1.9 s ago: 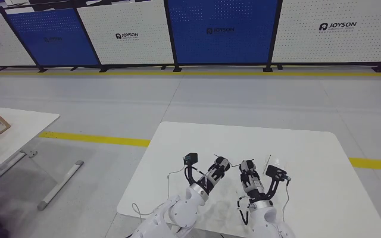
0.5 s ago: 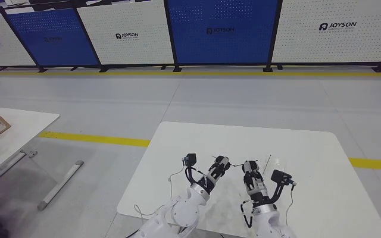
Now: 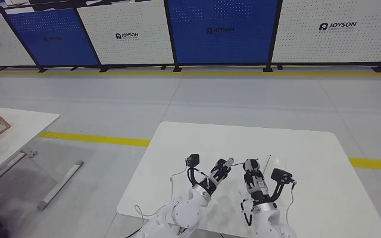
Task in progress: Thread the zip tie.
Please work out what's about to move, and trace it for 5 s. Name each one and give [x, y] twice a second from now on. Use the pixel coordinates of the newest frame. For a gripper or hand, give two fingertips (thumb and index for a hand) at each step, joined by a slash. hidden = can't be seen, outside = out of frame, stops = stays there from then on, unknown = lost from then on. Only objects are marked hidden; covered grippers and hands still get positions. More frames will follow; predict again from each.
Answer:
robot's left gripper: [227, 161]/[233, 157] [230, 161]/[234, 159] [233, 162]/[233, 162] [233, 161]/[233, 161] [233, 163]/[233, 163] [227, 164]/[227, 164] stops

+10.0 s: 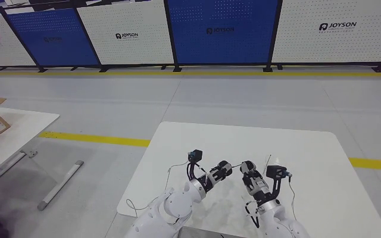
robot's right gripper: [242, 162]/[242, 162] [242, 162]/[242, 162] [243, 163]/[243, 163] [244, 163]/[244, 163] [241, 163]/[241, 163] [238, 164]/[244, 164] [240, 171]/[261, 174] [235, 174]/[262, 169] [233, 173]/[262, 167] [231, 173]/[260, 167] [236, 169]/[248, 166]

